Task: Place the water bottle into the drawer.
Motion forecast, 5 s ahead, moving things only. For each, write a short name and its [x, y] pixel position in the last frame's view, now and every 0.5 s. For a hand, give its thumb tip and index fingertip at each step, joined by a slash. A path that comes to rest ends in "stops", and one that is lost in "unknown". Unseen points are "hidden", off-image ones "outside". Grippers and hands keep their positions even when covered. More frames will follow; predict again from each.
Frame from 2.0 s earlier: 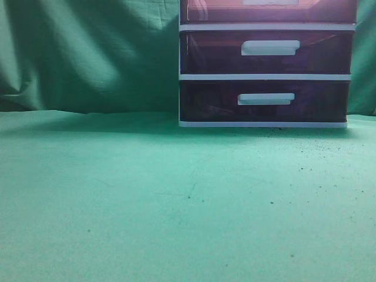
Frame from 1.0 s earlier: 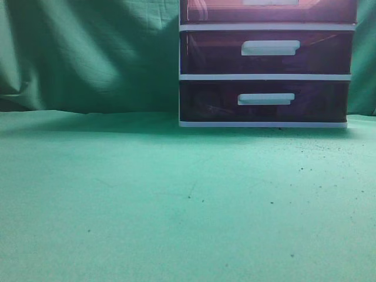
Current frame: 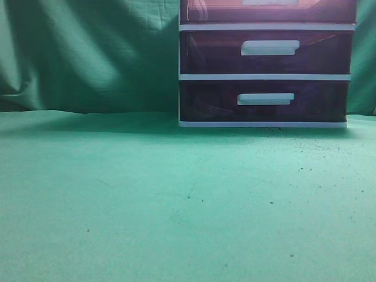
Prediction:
clear plastic water bottle: hidden hidden hidden hidden hidden hidden [29, 3] [26, 2] [24, 1] [22, 2] [20, 4]

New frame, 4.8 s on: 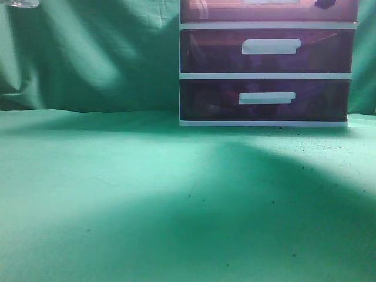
clear plastic water bottle: [21, 2] [18, 6] [16, 9] [19, 8] hidden hidden hidden [209, 6] [212, 6] [240, 5] [275, 5]
translucent purple drawer: [269, 8] [270, 8] [274, 6] [280, 6] [277, 7] stops
hand: [316, 4]/[325, 8] [319, 10]/[328, 13] [328, 11]/[337, 13] outside outside outside [364, 1]/[373, 4] stops

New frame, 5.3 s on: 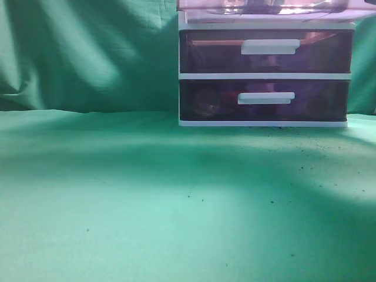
clear plastic water bottle: [276, 5] [270, 8] [265, 11] stops
translucent purple drawer: [276, 8] [270, 8] [268, 8] stops
hand: [365, 1]/[374, 4] [320, 16]/[330, 20] [288, 1]/[318, 22] [286, 1]/[308, 21] [276, 2]/[293, 18] [258, 1]/[267, 6] outside outside outside outside outside

